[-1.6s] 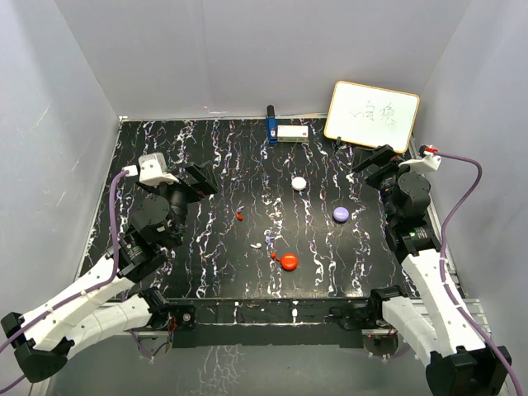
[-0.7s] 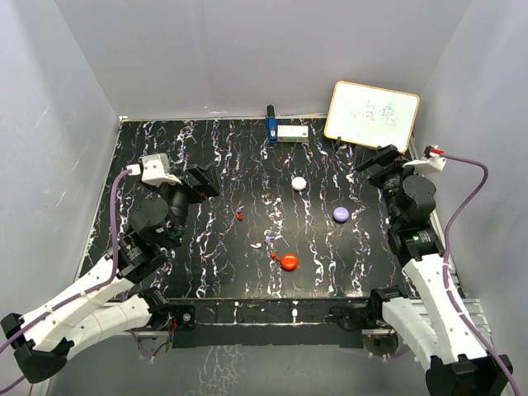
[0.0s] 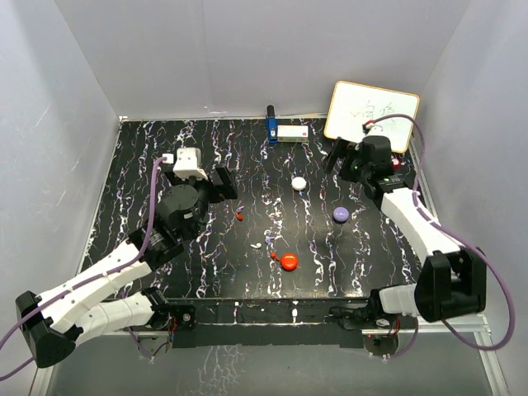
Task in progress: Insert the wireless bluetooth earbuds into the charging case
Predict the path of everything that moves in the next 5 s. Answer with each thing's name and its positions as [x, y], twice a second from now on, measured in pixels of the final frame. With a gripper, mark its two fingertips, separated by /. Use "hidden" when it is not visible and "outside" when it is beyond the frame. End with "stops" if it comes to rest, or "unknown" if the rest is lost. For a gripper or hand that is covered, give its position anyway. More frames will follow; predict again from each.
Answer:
white round charging case: [299, 183] hidden hidden hidden hidden hidden hidden hidden [266, 194] stops
robot's left gripper: [202, 170]/[233, 169] [211, 166]/[242, 167] [202, 164]/[234, 164] [200, 164]/[232, 164] [200, 165]/[232, 165] [199, 165]/[230, 164] [192, 167]/[222, 165] [195, 170]/[225, 168] [226, 179]/[252, 183] [244, 182]/[266, 192] [249, 190]/[267, 206]
robot's right gripper: [321, 163]/[345, 169] [291, 181]/[316, 180] [288, 185]/[313, 183] [288, 184]/[309, 182] [292, 183]/[304, 182] [276, 190]/[286, 188] [261, 194]/[273, 190] [257, 195]/[273, 189] [289, 150]/[310, 150] [300, 158]/[323, 158] [303, 161]/[326, 161]

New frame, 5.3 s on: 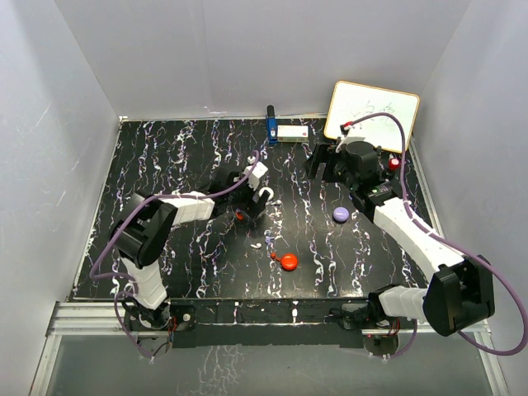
white round charging case: [266, 194] [266, 194] hidden hidden hidden hidden [267, 198] [278, 203] [278, 200] stops
robot's left gripper: [249, 191]/[266, 207] [254, 190]/[268, 206] [259, 188]/[269, 200] [260, 188]/[267, 197] [262, 186]/[269, 194] [260, 189]/[267, 197] [263, 189]/[270, 198] [278, 200]/[284, 210] [277, 195]/[283, 205] stops
robot's right gripper: [305, 163]/[327, 163] [305, 163]/[327, 163] [305, 165]/[327, 165] [304, 165]/[326, 165] [304, 166]/[326, 166] [297, 176]/[317, 176] [285, 197]/[299, 198] [281, 197]/[290, 199] [280, 200]/[287, 202] [280, 200]/[284, 201] [280, 199]/[282, 200]

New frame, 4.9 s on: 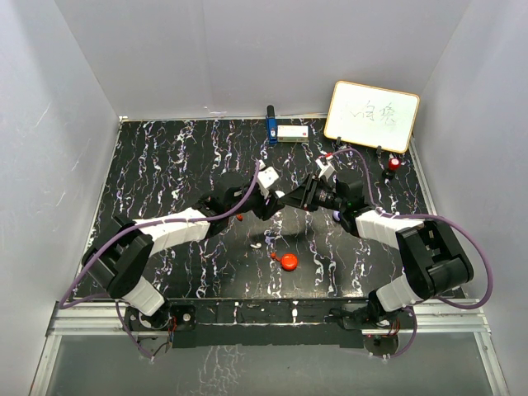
white round charging case: [278, 198] [279, 200] [280, 202] [281, 204] [282, 203] [282, 202] [285, 200] [287, 204] [290, 203] [293, 202] [295, 202]
robot's left gripper: [278, 194]/[284, 204] [263, 190]/[279, 209] [248, 184]/[270, 198] [252, 189]/[274, 201] [256, 195]/[278, 207] [256, 197]/[278, 208] [228, 195]/[254, 200] [226, 212]/[251, 215] [236, 220]/[259, 228] [242, 230]/[262, 242] [246, 236]/[263, 248]
robot's right gripper: [280, 199]/[282, 200] [282, 200]/[283, 200] [284, 202]/[286, 203] [285, 204]/[287, 204] [284, 204]/[286, 204] [282, 201]/[284, 202] [287, 196]/[288, 196] [290, 203]/[290, 204] [295, 202]/[294, 203] stops

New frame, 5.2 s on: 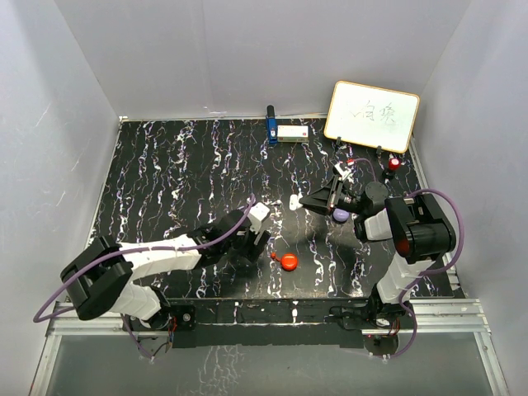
white round charging case: [295, 202] [296, 203] [297, 203] [298, 202] [300, 201] [304, 199] stops
robot's left gripper: [249, 236]/[264, 248] [252, 240]/[262, 250] [254, 242]/[262, 250] [252, 231]/[266, 244] [261, 213]/[273, 222] [263, 201]/[274, 209] [270, 199]/[280, 208] [274, 197]/[282, 205] [275, 196]/[282, 202] stops
robot's right gripper: [299, 201]/[299, 203] [300, 203]/[300, 204] [301, 202]/[301, 203] [302, 202]/[301, 204] [305, 200]/[305, 201] [311, 196]/[311, 198] stops

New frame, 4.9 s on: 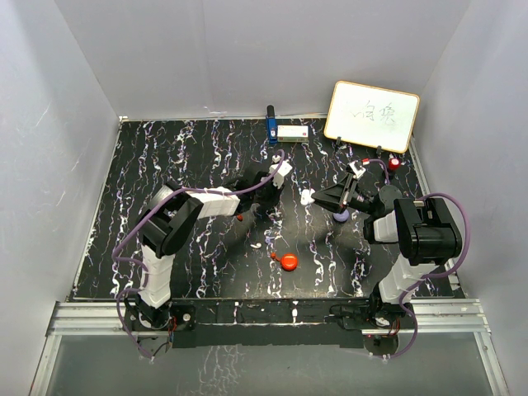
white round charging case: [307, 197] [307, 197] [300, 200] [292, 203] [283, 207] stops
robot's left gripper: [277, 198]/[279, 199] [276, 198]/[277, 200] [275, 179]/[277, 180] [278, 181]/[280, 183] [281, 191]/[282, 193] stops
robot's right gripper: [312, 196]/[311, 198] [311, 196]/[311, 198] [310, 198]/[310, 199] [291, 206]/[291, 208] [287, 206]/[286, 208] stops

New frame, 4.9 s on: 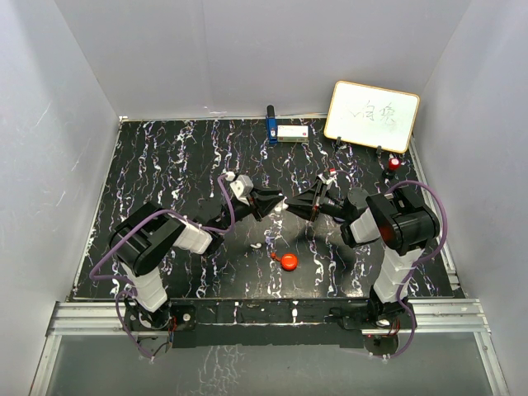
white round charging case: [280, 205] [281, 204] [281, 203] [284, 201] [287, 199] [289, 197] [291, 194] stops
robot's left gripper: [282, 193]/[283, 195] [280, 194]/[282, 197] [280, 194]/[282, 198] [268, 185]/[280, 201] [241, 177]/[261, 194] [247, 213]/[267, 227] [249, 228]/[267, 243] [251, 234]/[265, 248] [255, 238]/[265, 248] [257, 240]/[264, 246] [259, 242]/[262, 246]
robot's right gripper: [285, 203]/[284, 205] [285, 202]/[284, 204] [284, 201]/[284, 204] [285, 201]/[284, 203] [288, 199]/[288, 202] [294, 195]/[294, 197] [297, 192]/[296, 193] stops

